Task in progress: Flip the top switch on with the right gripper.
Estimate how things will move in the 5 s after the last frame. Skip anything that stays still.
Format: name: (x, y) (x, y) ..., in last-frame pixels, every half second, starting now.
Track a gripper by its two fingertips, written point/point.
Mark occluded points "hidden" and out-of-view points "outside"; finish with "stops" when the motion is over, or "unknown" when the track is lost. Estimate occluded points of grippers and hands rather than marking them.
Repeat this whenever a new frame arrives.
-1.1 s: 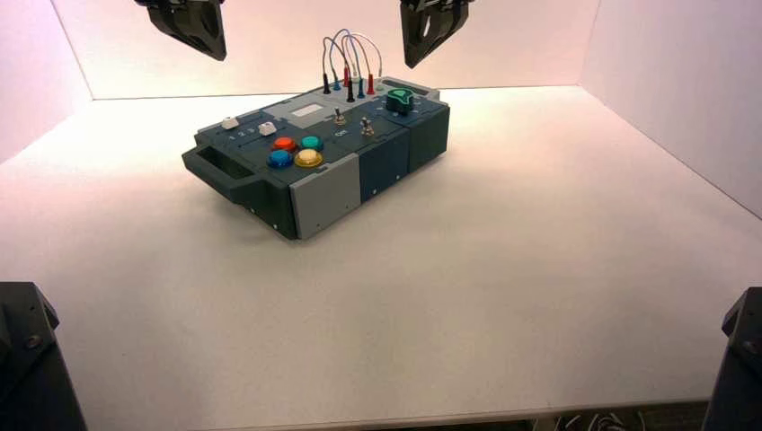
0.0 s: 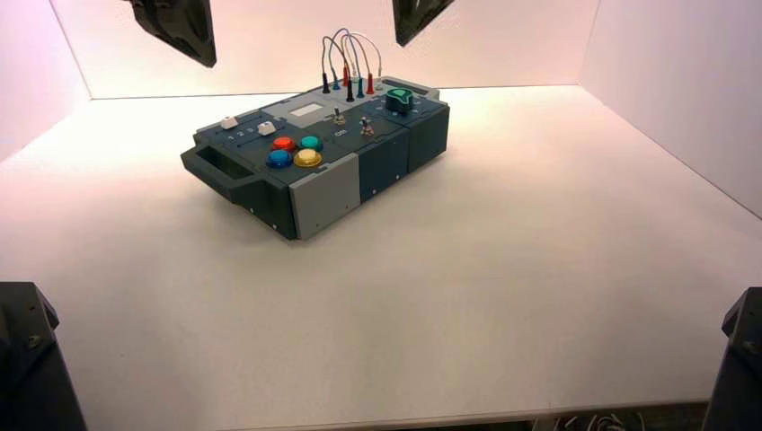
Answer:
left gripper: (210, 68)/(214, 65) (208, 128)/(212, 126) (215, 145)/(220, 143) (210, 156)/(215, 154) (207, 161)/(211, 159) (207, 162)/(212, 160) (207, 162)/(212, 160) (208, 162)/(213, 160) (210, 161)/(215, 158) (211, 160)/(215, 157) (210, 145)/(215, 142)
right gripper: (399, 45)/(404, 46) (374, 25)/(379, 26) (358, 44)/(363, 45) (355, 49)/(360, 50) (346, 70)/(351, 71) (333, 91)/(338, 92) (328, 104)/(333, 105) (331, 113)/(336, 113) (336, 113)/(341, 113) (345, 101)/(350, 101) (349, 85)/(354, 85)

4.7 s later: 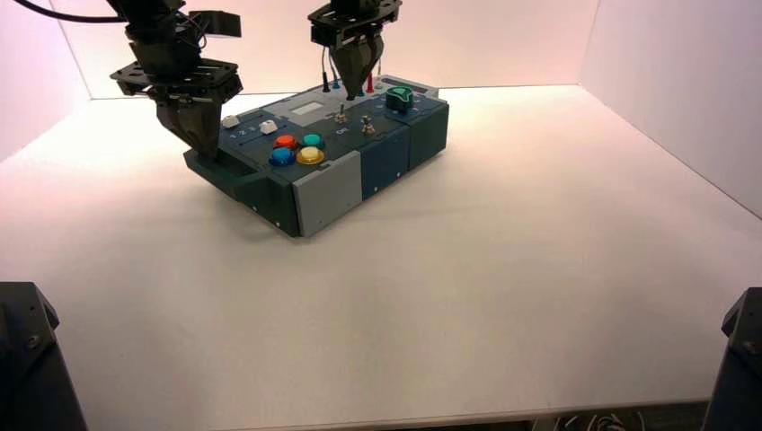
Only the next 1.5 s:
left gripper: (211, 160)/(215, 157) (210, 135)/(214, 132) (214, 115)/(219, 112) (220, 96)/(225, 93)
right gripper: (350, 95)/(355, 95) (349, 78)/(354, 78) (367, 72)/(371, 72) (389, 67)/(394, 68)

